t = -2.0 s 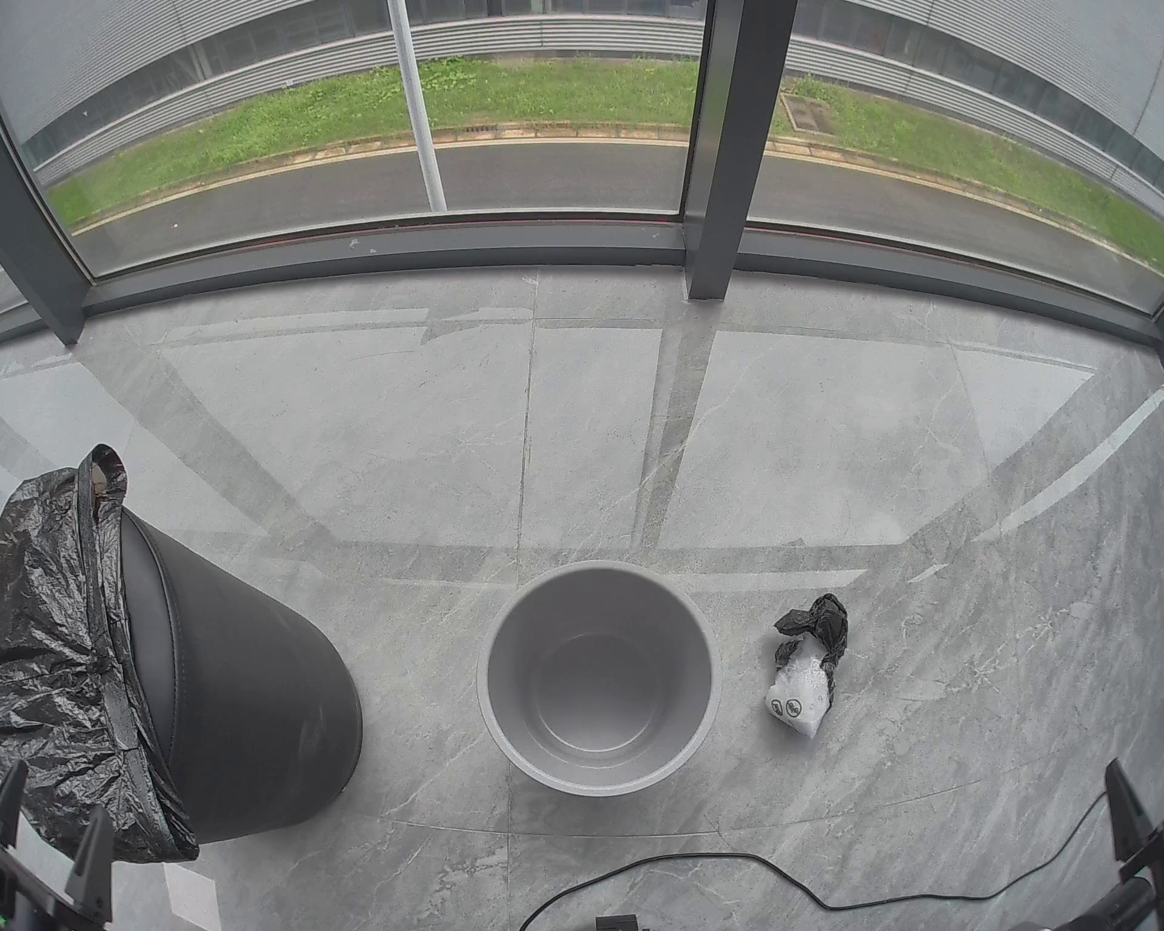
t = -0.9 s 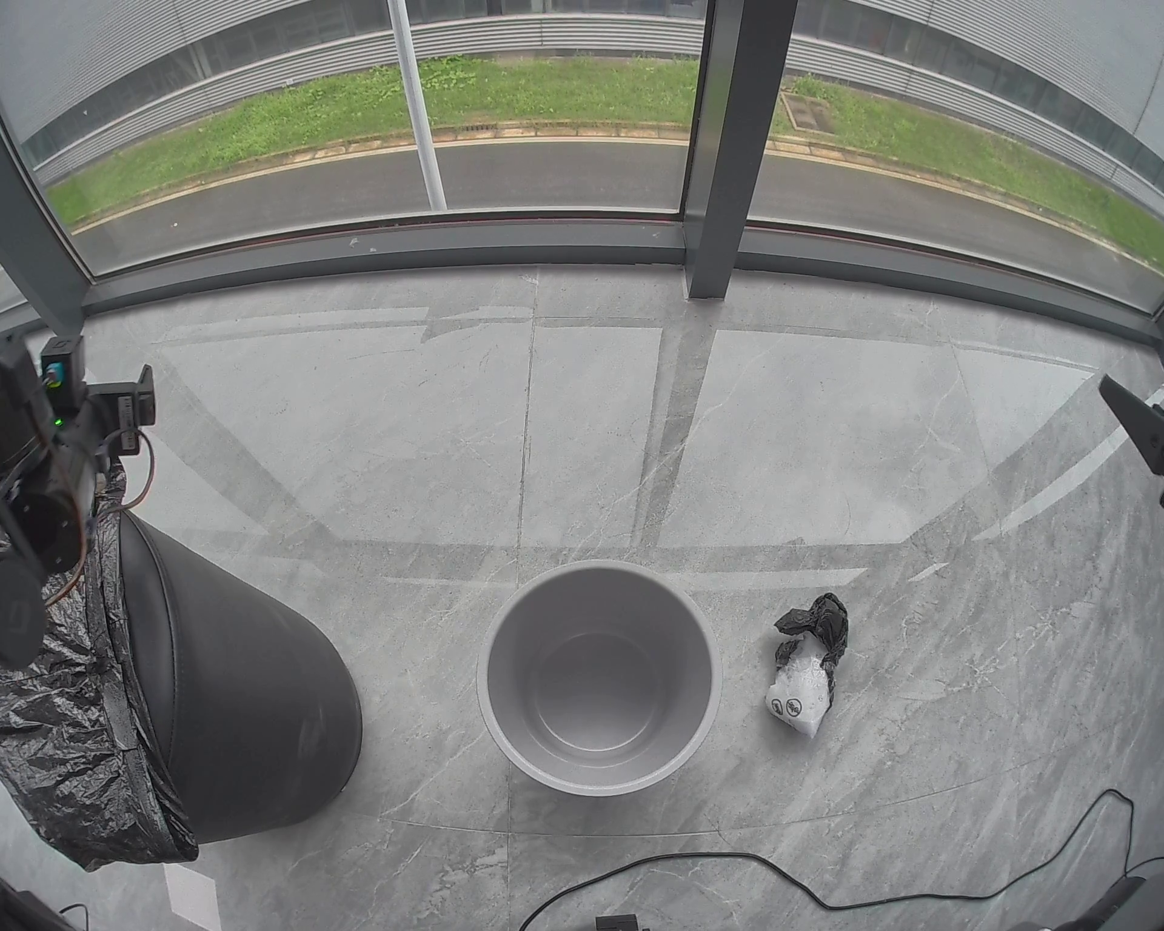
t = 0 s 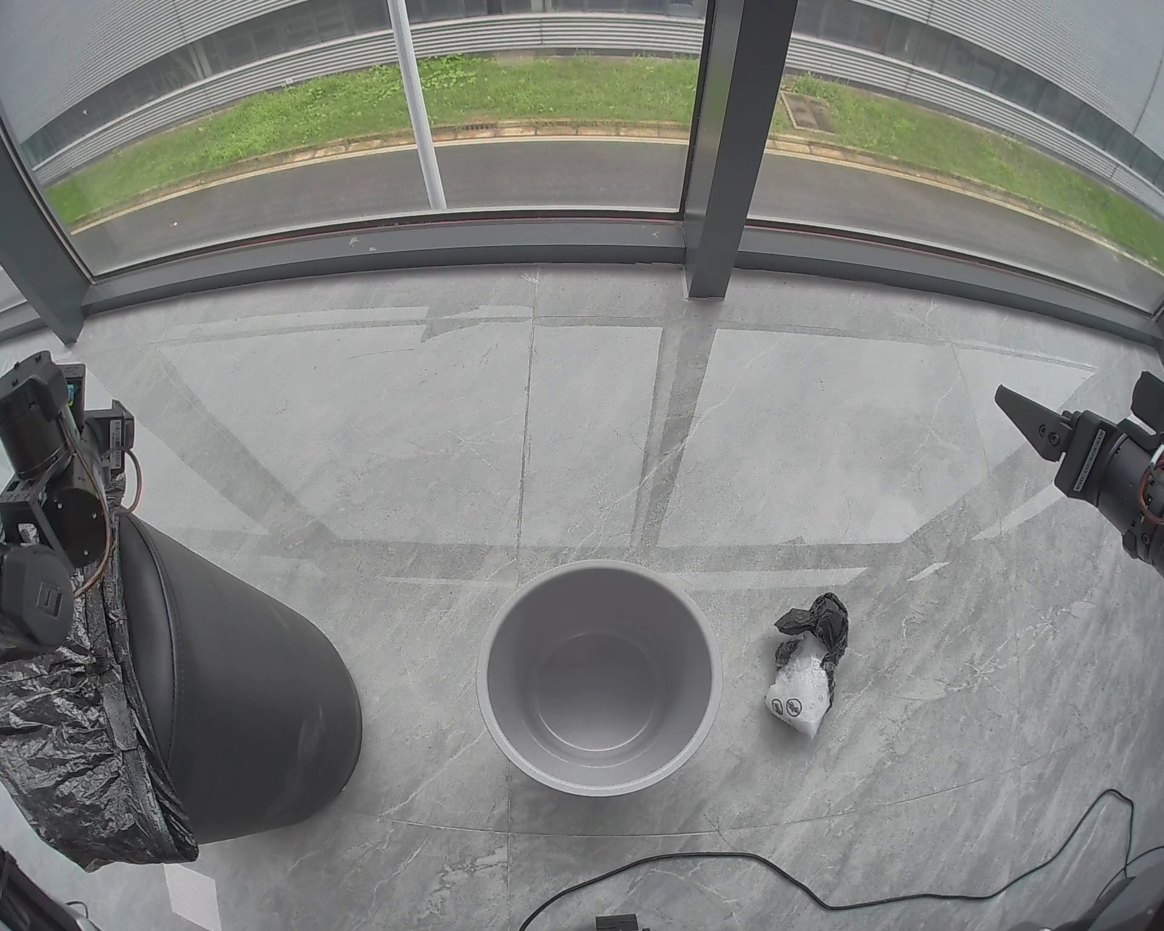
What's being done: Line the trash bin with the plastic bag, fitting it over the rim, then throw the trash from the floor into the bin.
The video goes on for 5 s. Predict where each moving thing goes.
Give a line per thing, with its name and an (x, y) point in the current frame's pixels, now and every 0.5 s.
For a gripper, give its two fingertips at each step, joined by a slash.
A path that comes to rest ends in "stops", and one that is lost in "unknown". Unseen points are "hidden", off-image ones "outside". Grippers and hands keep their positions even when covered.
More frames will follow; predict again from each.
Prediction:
black plastic bag: (76, 669) (76, 669) (76, 669) (74, 669) (72, 669) (86, 635) (112, 579) (149, 497) (209, 422) (306, 409) (331, 391)
robot's left gripper: (29, 413)/(110, 408) (14, 456)/(93, 455) (16, 464)/(94, 464) (47, 465)/(63, 464) (42, 464)/(46, 464) (33, 398)/(37, 397) (81, 346)/(85, 342) (96, 197)/(98, 190) (118, 160)/(119, 151) (188, 163)/(188, 153) (231, 150)/(231, 139)
robot's right gripper: (1004, 394)/(1065, 418) (997, 405)/(1059, 427) (991, 411)/(1054, 433) (990, 413)/(1053, 435) (991, 412)/(1053, 433) (980, 411)/(1043, 430) (910, 493)/(973, 487) (863, 590)/(923, 551) (832, 626)/(896, 574) (714, 605)/(802, 557) (565, 664)/(674, 605)

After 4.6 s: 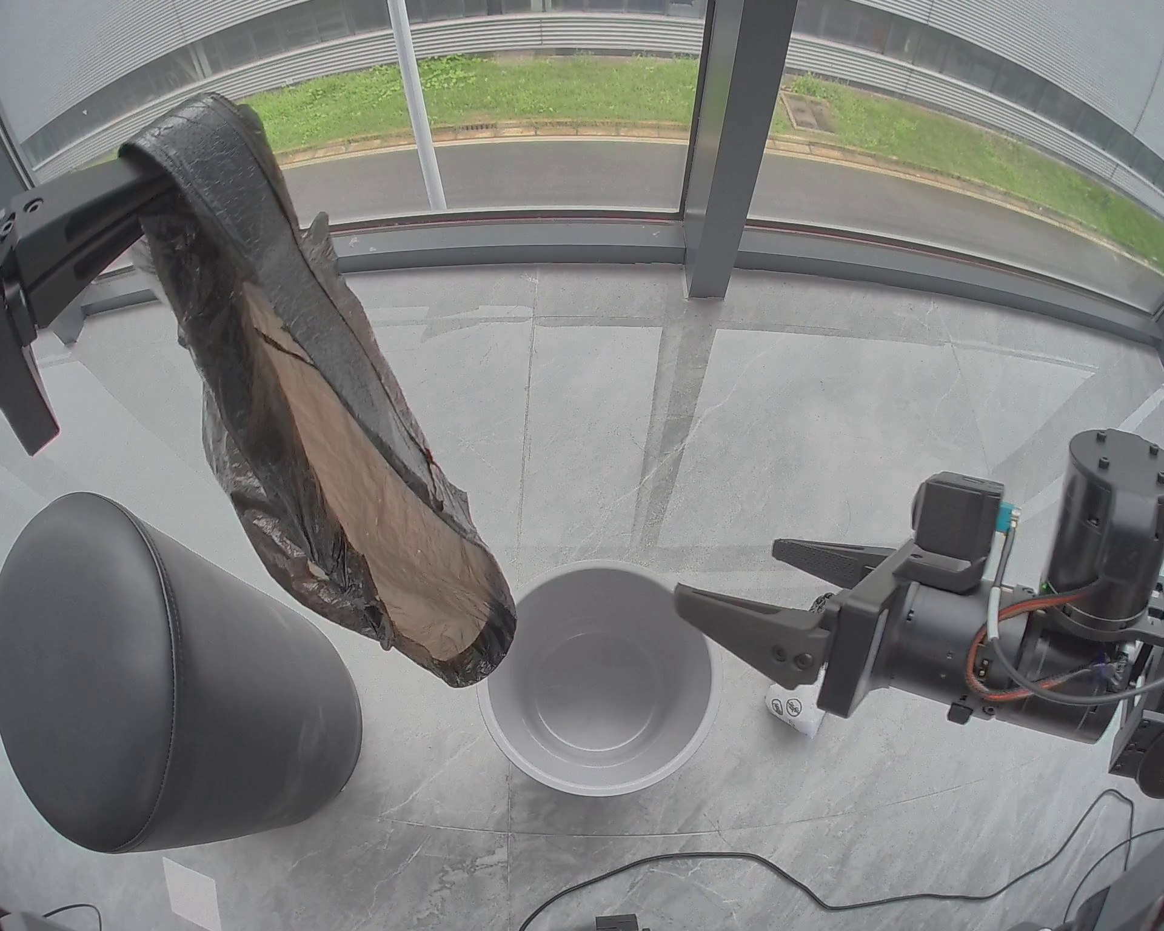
black plastic bag: (327, 409) (332, 386) (337, 364) (322, 355) (379, 432) (436, 509) (551, 619) (598, 699) (606, 701) (573, 667) (574, 671)
robot's left gripper: (197, 157)/(197, 146) (231, 146)/(231, 135) (222, 133)/(222, 122) (202, 132)/(202, 121) (181, 137)/(179, 125) (278, 344)/(277, 334) (404, 525)/(406, 519) (475, 669)/(479, 666) (515, 664)/(519, 661) (458, 621)/(461, 617) (463, 627)/(466, 624)
robot's right gripper: (684, 595)/(778, 549) (540, 684)/(650, 622) (470, 665)/(583, 617) (469, 622)/(475, 621) (471, 628)/(477, 627) (537, 686)/(543, 683) (636, 702)/(642, 701) (678, 790)/(683, 788) (671, 739)/(675, 738) (608, 695)/(612, 694) (624, 720)/(629, 719)

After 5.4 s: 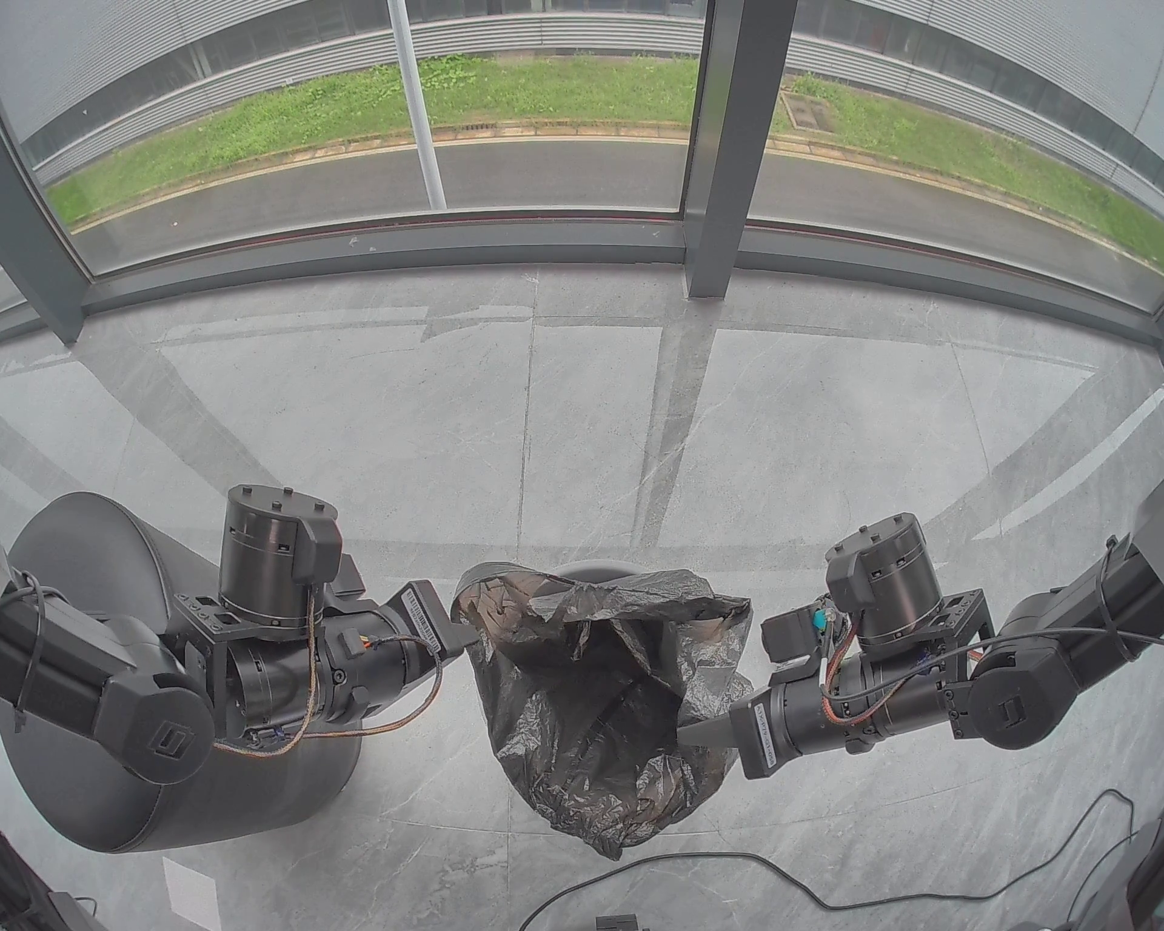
black plastic bag: (607, 695) (607, 704) (606, 713) (603, 719) (608, 713) (619, 697) stops
robot's left gripper: (475, 637)/(478, 634) (475, 636)/(479, 634) (437, 660)/(441, 658) (431, 693)/(435, 691) (451, 686)/(454, 684) (473, 688)/(476, 686) (478, 695)/(482, 693) (492, 707)/(496, 705) (452, 718)/(519, 683) (440, 699)/(522, 664) (421, 706)/(506, 678)
robot's right gripper: (685, 735)/(688, 733) (730, 713)/(733, 711) (727, 748)/(730, 746) (717, 766)/(720, 764) (723, 737)/(727, 735) (747, 701)/(750, 700) (735, 700)/(738, 698) (731, 706)/(734, 705) stops

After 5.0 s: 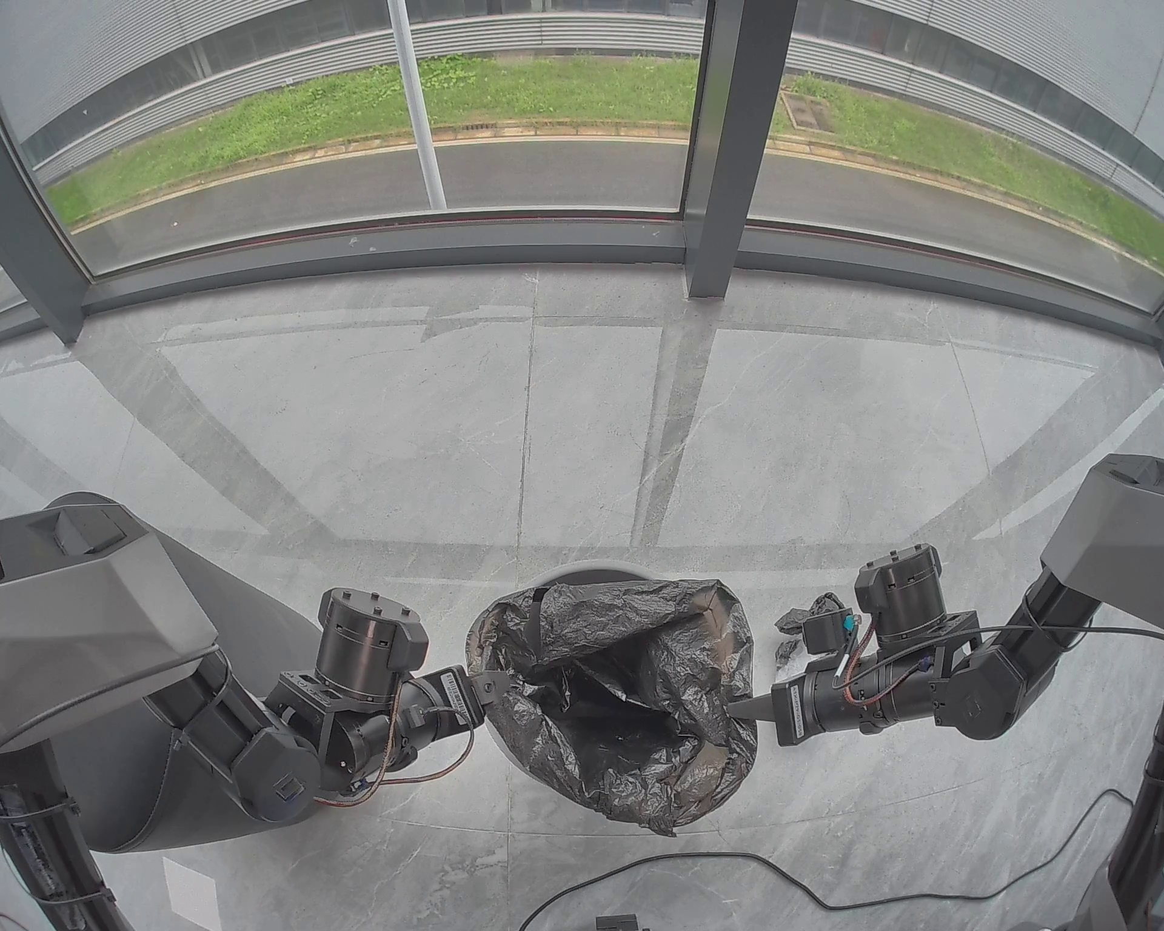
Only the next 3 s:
robot's left gripper: (421, 706)/(506, 678) (411, 695)/(499, 674) (395, 695)/(485, 678) (380, 705)/(472, 693) (380, 744)/(475, 739) (410, 757)/(504, 754) (412, 732)/(504, 725)

